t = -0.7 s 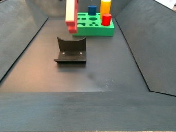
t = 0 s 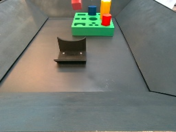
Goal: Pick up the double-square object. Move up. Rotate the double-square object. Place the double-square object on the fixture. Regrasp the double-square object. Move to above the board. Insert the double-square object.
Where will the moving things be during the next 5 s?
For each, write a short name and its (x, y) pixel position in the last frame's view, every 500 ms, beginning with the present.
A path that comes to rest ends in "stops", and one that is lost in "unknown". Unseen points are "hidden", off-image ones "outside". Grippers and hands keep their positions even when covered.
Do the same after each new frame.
red double-square object: (77, 3) hidden hidden hidden (88, 1) (87, 4) (84, 5) (83, 6) (83, 7) (81, 6) (79, 7)

